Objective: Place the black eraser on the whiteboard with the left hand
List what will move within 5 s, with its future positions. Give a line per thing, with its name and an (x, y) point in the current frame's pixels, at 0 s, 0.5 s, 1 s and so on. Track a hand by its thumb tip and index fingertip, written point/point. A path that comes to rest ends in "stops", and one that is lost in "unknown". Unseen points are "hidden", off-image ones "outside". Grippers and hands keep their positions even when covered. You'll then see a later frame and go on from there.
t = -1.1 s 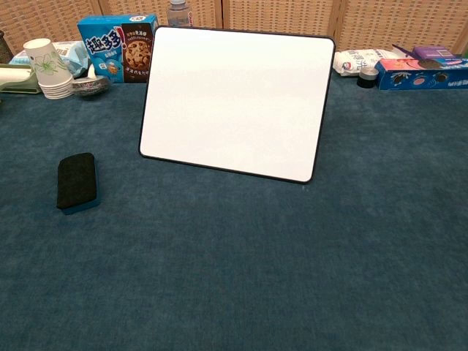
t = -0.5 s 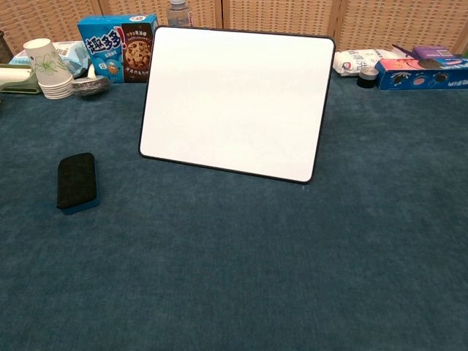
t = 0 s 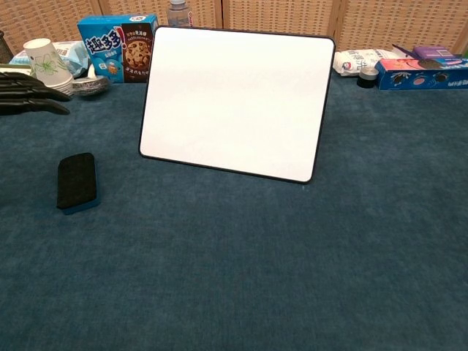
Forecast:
black eraser with blue base: (78, 183) (78, 183) (78, 183) (79, 183) (92, 158) (154, 72) (208, 67) (216, 74) stops
left robot hand: (0, 168)/(69, 113) (31, 194)/(107, 144) (54, 204)/(110, 175) (62, 203)/(97, 181) (75, 179)/(109, 156) (140, 94)/(173, 69) (197, 90)/(228, 71) (206, 98)/(236, 80) (203, 99)/(276, 59) (175, 96)/(244, 23) outside

